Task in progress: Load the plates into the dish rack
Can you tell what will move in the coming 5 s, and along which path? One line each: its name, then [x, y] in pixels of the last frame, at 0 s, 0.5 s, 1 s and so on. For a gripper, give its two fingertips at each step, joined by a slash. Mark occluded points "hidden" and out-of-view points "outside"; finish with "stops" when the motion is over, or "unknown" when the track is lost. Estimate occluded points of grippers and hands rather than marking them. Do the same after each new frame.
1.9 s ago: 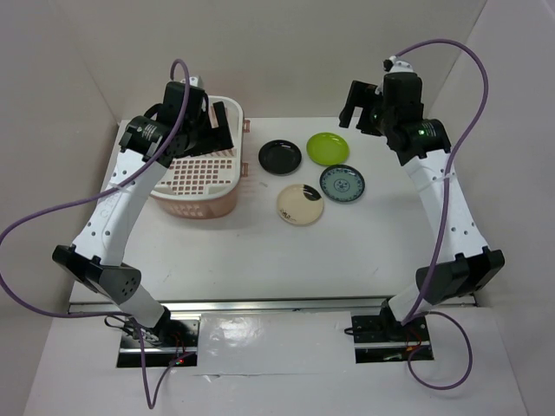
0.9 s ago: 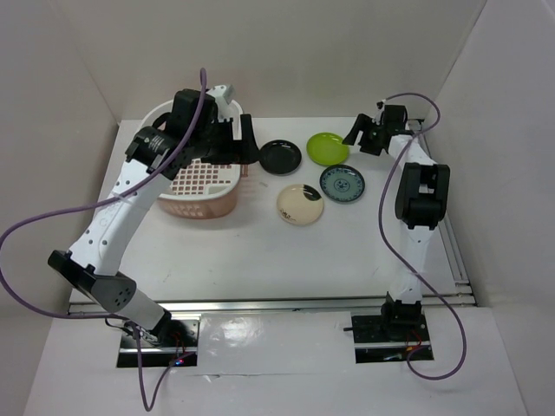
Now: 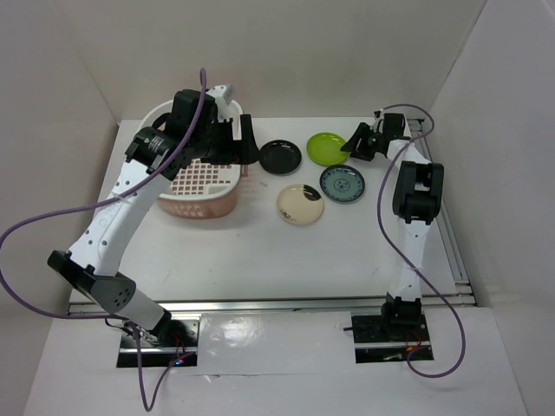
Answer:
green plate: [328, 149] [328, 149] [328, 149] [328, 147] [322, 132] [315, 113] [295, 130] [284, 136] [280, 135] [224, 105] hidden
robot's left gripper: [231, 156]/[261, 156] [232, 156]/[261, 156] [232, 156]/[261, 156] [231, 156]/[261, 156] [240, 153]/[269, 153] [263, 138]/[289, 138] [254, 123]/[278, 122] [260, 126]/[277, 124] [267, 128]/[268, 128] [223, 108]/[224, 108] [166, 106]/[167, 106]
robot's right gripper: [342, 150]/[351, 156] [344, 148]/[350, 153] [344, 148]/[347, 152] [344, 152]/[344, 152] [345, 146]/[345, 146] [338, 114]/[338, 114] [315, 128]/[315, 128] [296, 133]/[296, 133] [299, 126]/[299, 126] [301, 116]/[313, 123] [302, 121]/[312, 130]

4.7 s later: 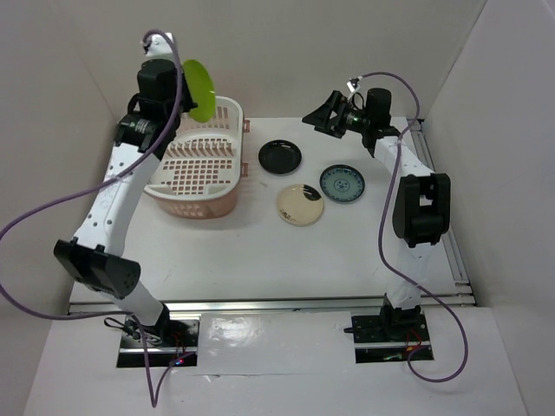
green plate: [199, 91] hidden hidden hidden hidden hidden [172, 137] [172, 137] hidden hidden [172, 138]
robot's left gripper: [185, 90]/[186, 90] [164, 111]/[165, 111] [160, 105]/[161, 105] [168, 119]/[169, 119] [162, 125]/[163, 125] [166, 130]/[167, 130] [168, 134]/[169, 134] [165, 134]/[170, 135] [158, 135]/[167, 136] [151, 130]/[176, 131] [153, 97]/[181, 87]
robot's right gripper: [303, 119]/[314, 127] [301, 125]/[311, 135] [300, 131]/[309, 141] [299, 132]/[309, 142] [299, 135]/[308, 145] [298, 135]/[307, 146] [298, 135]/[307, 146] [298, 136]/[307, 146] [298, 135]/[307, 146] [298, 137]/[307, 148] [303, 125]/[318, 133]

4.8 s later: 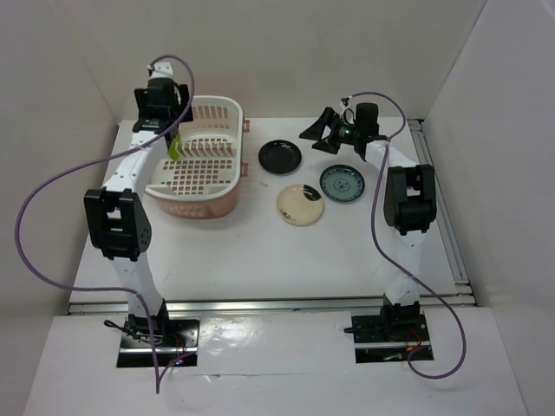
black plate: [280, 157] [280, 157] [280, 157] [279, 157] [277, 156] [288, 143] [306, 100] [272, 109] [258, 115] [248, 116] [212, 95]
robot's left gripper: [151, 113]/[180, 109] [155, 102]/[179, 87] [154, 121]/[175, 101] [162, 120]/[183, 102] [164, 120]/[185, 103] [164, 120]/[185, 103] [175, 118]/[196, 104] [214, 119]/[235, 113] [224, 120]/[242, 116] [231, 120]/[231, 120] [198, 96]/[198, 96]
robot's right gripper: [300, 136]/[312, 145] [303, 138]/[318, 145] [291, 152]/[306, 158] [292, 156]/[302, 160] [293, 161]/[293, 161] [300, 157]/[300, 157] [328, 107]/[328, 107] [297, 112]/[297, 112] [278, 118]/[278, 118] [272, 119]/[273, 119] [273, 113]/[285, 119]

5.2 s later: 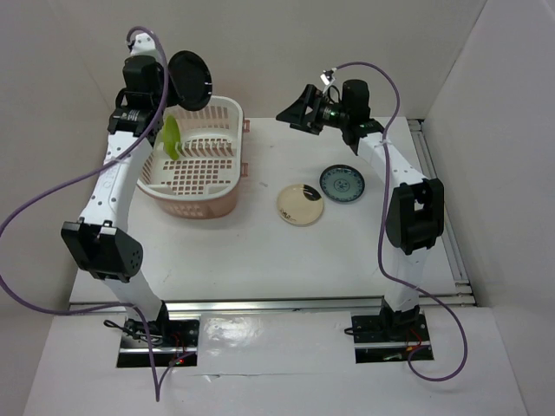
black plate: [190, 81] [193, 105] hidden hidden hidden hidden hidden hidden hidden hidden hidden
robot's left gripper: [174, 87]/[174, 87] [177, 99]/[177, 99] [174, 108]/[174, 108] [171, 116]/[171, 116] [174, 126]/[174, 126] [175, 129]/[175, 129] [175, 129]/[175, 129] [174, 131]/[174, 131] [176, 136]/[177, 136] [172, 137]/[182, 137] [174, 116]/[197, 115]
robot's right gripper: [277, 117]/[290, 125] [277, 122]/[290, 130] [277, 123]/[289, 130] [276, 123]/[288, 132] [276, 124]/[287, 133] [275, 124]/[286, 133] [274, 123]/[285, 133] [274, 124]/[284, 134] [273, 124]/[283, 134] [273, 124]/[283, 134] [277, 121]/[290, 129]

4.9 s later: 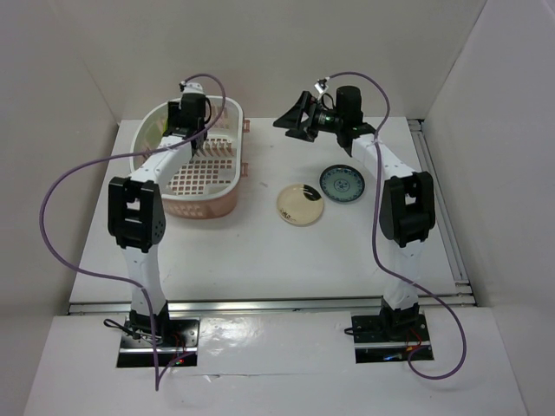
blue patterned plate: [343, 184] [343, 184] [343, 184] [343, 184] [343, 184] [343, 184] [342, 179] [343, 175] [351, 157] [340, 132] [293, 142]
robot's left gripper: [173, 126]/[190, 127] [171, 94]/[197, 87] [197, 147]/[222, 139] [232, 161]/[253, 163] [243, 170]/[264, 172] [244, 171]/[266, 175] [245, 172]/[267, 176] [247, 172]/[270, 175] [255, 157]/[278, 159] [260, 151]/[283, 153] [261, 150]/[283, 151]
robot's right gripper: [274, 124]/[285, 133] [299, 132]/[315, 140] [327, 163]/[349, 173] [352, 195]/[373, 210] [349, 191]/[366, 206] [356, 186]/[365, 196] [359, 187]/[361, 190] [361, 185]/[361, 185] [370, 169]/[370, 169] [363, 142]/[363, 142] [311, 139]/[311, 139]

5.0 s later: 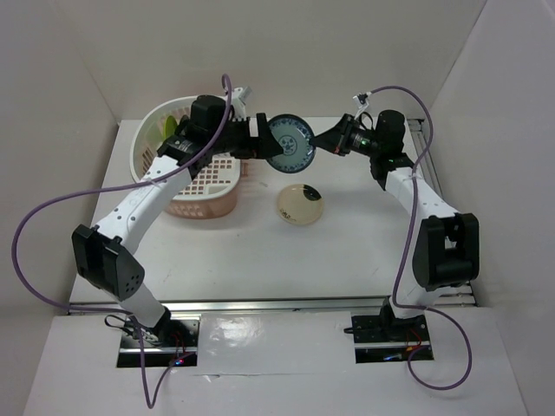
blue patterned plate: [290, 143] [279, 147] [275, 147] [265, 141] [247, 122] [210, 100] hidden hidden hidden hidden hidden
robot's left gripper: [259, 149]/[282, 149] [252, 145]/[266, 144] [260, 143]/[260, 143] [250, 138]/[250, 138] [232, 120]/[232, 120] [191, 98]/[192, 98] [189, 115]/[189, 115] [187, 110]/[187, 110] [188, 118]/[189, 118] [189, 119]/[189, 119] [190, 125]/[191, 125]
robot's right gripper: [311, 140]/[311, 140] [301, 141]/[301, 141] [295, 141]/[297, 141] [289, 138]/[298, 138] [287, 136]/[297, 138] [298, 132]/[312, 137] [298, 132]/[312, 138] [295, 138]/[308, 146] [294, 137]/[305, 146] stops

